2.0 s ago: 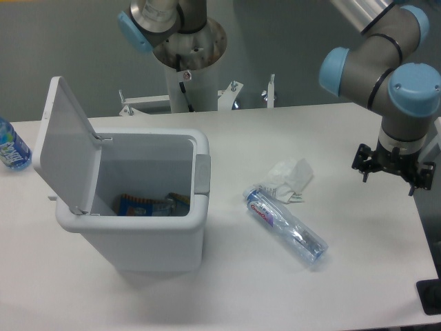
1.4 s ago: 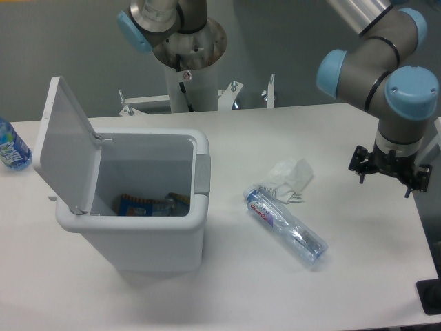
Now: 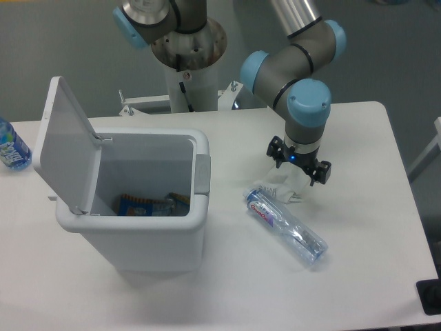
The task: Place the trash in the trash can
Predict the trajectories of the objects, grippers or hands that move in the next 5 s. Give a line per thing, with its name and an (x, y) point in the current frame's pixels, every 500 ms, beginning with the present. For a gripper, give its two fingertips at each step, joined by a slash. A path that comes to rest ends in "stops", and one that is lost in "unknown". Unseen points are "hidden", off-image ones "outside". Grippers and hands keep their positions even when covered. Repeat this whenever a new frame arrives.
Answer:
crumpled white wrapper: (287, 181) (287, 181) (288, 182) (290, 183) (300, 185) (314, 189) (329, 209) (331, 216) (300, 209) (223, 188) (163, 168)
gripper: (310, 181)/(279, 165) (311, 184)/(282, 168) (306, 179)/(294, 173) (308, 178)/(306, 177) (323, 176)/(323, 176) (335, 180)/(335, 180) (346, 203)/(346, 203) (355, 212)/(355, 212) (316, 206)/(316, 206) (233, 185)/(233, 185) (178, 170)/(178, 170)

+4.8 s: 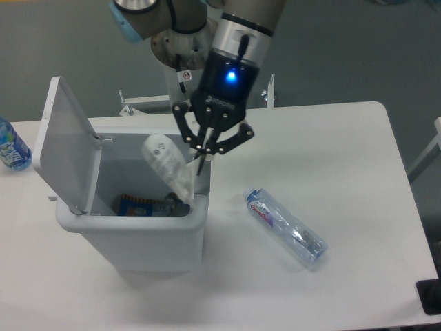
crumpled white wrapper: (171, 168) (148, 169) (156, 185) (163, 201) (167, 210) stops
gripper: (189, 171)/(189, 171) (173, 173)/(163, 169) (191, 176)/(160, 164) (246, 186)/(210, 175) (329, 230)/(281, 226) (345, 217)/(305, 224) (333, 226)/(297, 240) (328, 231)/(295, 249) (325, 236)/(296, 255) (320, 241)/(298, 256) (321, 245)/(303, 257)

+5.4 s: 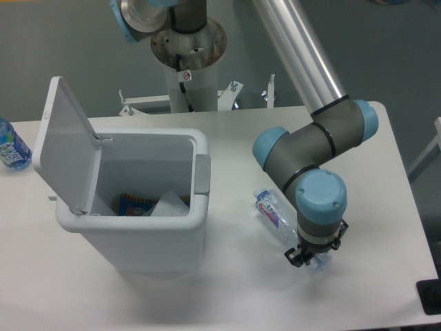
crumpled white wrapper: (167, 210) (167, 210) (167, 210) (167, 210) (167, 210) hidden hidden hidden (152, 215) stops
clear plastic bottle: (293, 230) (301, 234) (302, 234) (300, 227) (247, 217) (178, 213) (156, 200) (165, 183) (178, 181) (178, 191) (178, 201)
gripper: (325, 249)/(306, 262) (339, 250)/(319, 263) (345, 247)/(322, 257) (348, 235)/(320, 239) (290, 225)/(256, 222) (212, 228)/(175, 220) (168, 215)/(133, 202) (171, 205)/(114, 181) (229, 200)/(170, 181) (338, 197)/(285, 190) (403, 188)/(357, 192)

